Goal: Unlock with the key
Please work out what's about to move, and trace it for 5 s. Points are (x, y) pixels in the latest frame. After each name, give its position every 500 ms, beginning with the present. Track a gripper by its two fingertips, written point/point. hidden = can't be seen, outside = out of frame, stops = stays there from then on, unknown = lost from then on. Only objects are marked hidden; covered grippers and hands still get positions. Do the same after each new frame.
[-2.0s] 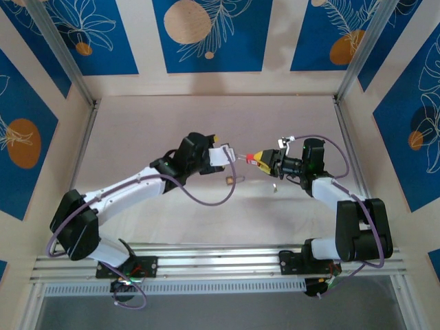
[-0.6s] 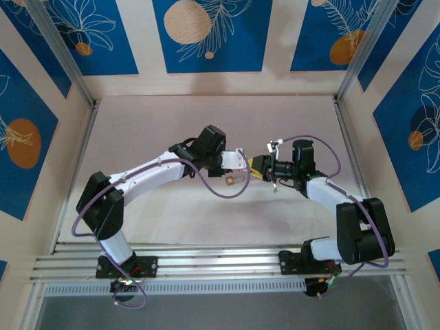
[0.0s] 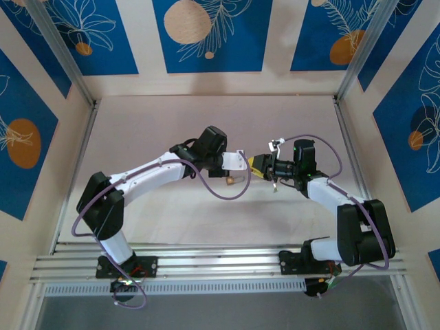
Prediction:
red padlock: (242, 167) (244, 164) (245, 162) (247, 162) (247, 159) (247, 157) (247, 158) (247, 158) (248, 159) (244, 162) (223, 152)
silver key of red padlock: hidden hidden hidden hidden hidden hidden hidden hidden (260, 162) (256, 164) (233, 148)
robot's left gripper: (232, 163)/(232, 164) (233, 161)/(233, 161) (233, 160)/(233, 160) (228, 151)/(229, 165) (229, 146)/(233, 167) (247, 149)/(251, 167) (249, 149)/(251, 160) (250, 151)/(251, 157) (249, 151)/(250, 157) (245, 154)/(246, 160) (218, 135)/(222, 143)
robot's right gripper: (247, 163)/(249, 167) (251, 161)/(253, 165) (254, 160)/(256, 164) (255, 160)/(257, 164) (253, 160)/(255, 164) (252, 157)/(254, 162) (252, 157)/(254, 162) (252, 157)/(254, 162) (253, 152)/(257, 160) (267, 147)/(277, 153) (272, 150)/(282, 156)

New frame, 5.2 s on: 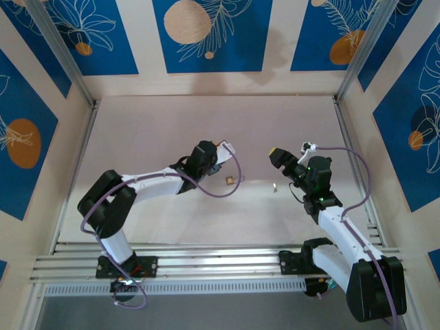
red padlock: (214, 148) hidden (207, 163) (201, 165) stops
silver key of red padlock: (223, 142) hidden hidden hidden hidden hidden hidden hidden (204, 151) stops
robot's left gripper: (214, 146)/(219, 153) (208, 153)/(214, 159) (205, 157)/(212, 162) (199, 158)/(206, 162) (195, 159)/(203, 162) (194, 159)/(203, 163) (191, 157)/(203, 163) (182, 148)/(203, 158) (171, 140)/(194, 148) (163, 141)/(188, 144) (162, 154)/(184, 154)
robot's right gripper: (273, 150)/(283, 156) (272, 151)/(281, 157) (270, 153)/(280, 160) (270, 153)/(279, 160) (268, 154)/(277, 161) (268, 156)/(277, 163) (267, 156)/(277, 162) (271, 154)/(283, 161) (272, 162)/(285, 170) (268, 172)/(281, 177) (255, 184)/(268, 187)

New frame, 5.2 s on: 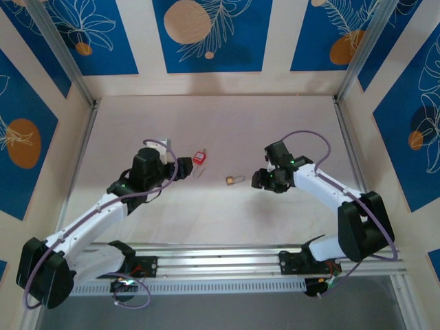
robot's left gripper: (168, 159)/(189, 159) (185, 173)/(201, 173) (189, 175)/(204, 175) (189, 175)/(205, 176) (189, 176)/(205, 176) (190, 176)/(206, 177) (191, 176)/(207, 178) (192, 177)/(208, 178) (192, 177)/(208, 179) (192, 177)/(208, 178) (192, 173)/(209, 176)
robot's right gripper: (256, 184)/(269, 186) (270, 185)/(278, 187) (273, 190)/(280, 192) (276, 190)/(278, 191) (277, 189)/(279, 189) (274, 186)/(279, 187) (276, 187)/(280, 188) (276, 188)/(280, 189) (276, 187)/(280, 188) (278, 187)/(279, 187) (278, 180)/(279, 180)

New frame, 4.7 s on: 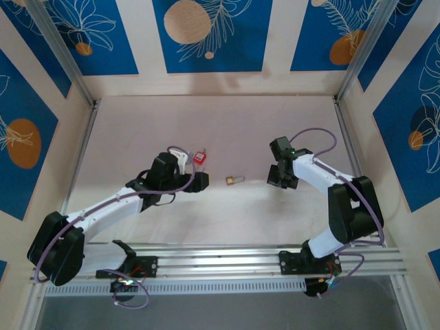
robot's left gripper: (192, 177)/(208, 178) (197, 173)/(213, 177) (205, 166)/(224, 181) (210, 163)/(227, 181) (228, 167)/(240, 185) (240, 164)/(250, 177) (243, 166)/(249, 174) (244, 166)/(248, 172) (245, 166)/(247, 169) stops
robot's right gripper: (279, 184)/(279, 184) (278, 179)/(279, 179) (276, 173)/(277, 173) (271, 166)/(272, 166) (259, 161)/(260, 161) (252, 162)/(253, 162) (249, 162)/(250, 162) (248, 162)/(249, 162) (247, 163)/(248, 163) (247, 162)/(248, 162) (247, 158)/(255, 160)

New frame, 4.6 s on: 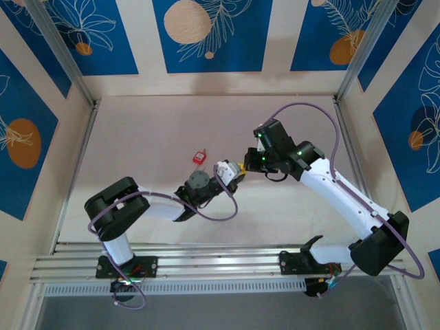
small silver key: hidden hidden (244, 162) (247, 161) (252, 159) (252, 159) (252, 159) (252, 159) (253, 159) (252, 158) (259, 156)
robot's left gripper: (246, 168)/(247, 168) (244, 167)/(244, 167) (237, 159)/(237, 159) (244, 159)/(244, 159) (249, 154)/(249, 154) (250, 154)/(250, 155) (250, 154)/(250, 154) (249, 155)/(249, 155) (250, 155)/(250, 156) (249, 155)/(249, 155) (249, 153)/(249, 161)
robot's right gripper: (247, 162)/(248, 162) (250, 156)/(259, 158) (264, 159)/(271, 166) (261, 158)/(265, 163) (260, 157)/(262, 162) (253, 156)/(254, 160) (255, 157)/(255, 159) (256, 157)/(256, 158) (255, 157)/(255, 159) (255, 158)/(255, 158) (261, 155)/(261, 155)

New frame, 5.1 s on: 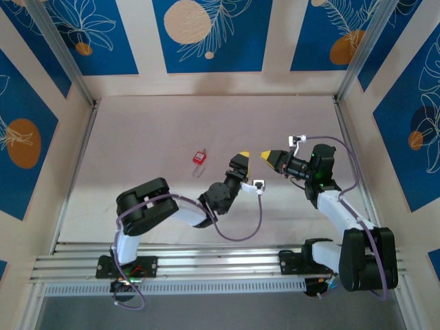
small silver key: (260, 155) (265, 156) (270, 163) (272, 165) stops
robot's left gripper: (247, 154)/(248, 162) (236, 157)/(237, 169) (230, 164)/(232, 178) (235, 171)/(237, 185) (240, 166)/(243, 180) (224, 151)/(231, 163) (219, 153)/(226, 165) (213, 158)/(221, 171) (214, 160)/(221, 172) (211, 167)/(219, 178) (217, 165)/(224, 177)
robot's right gripper: (263, 154)/(263, 154) (268, 156)/(268, 156) (273, 163)/(273, 163) (278, 165)/(279, 165) stops

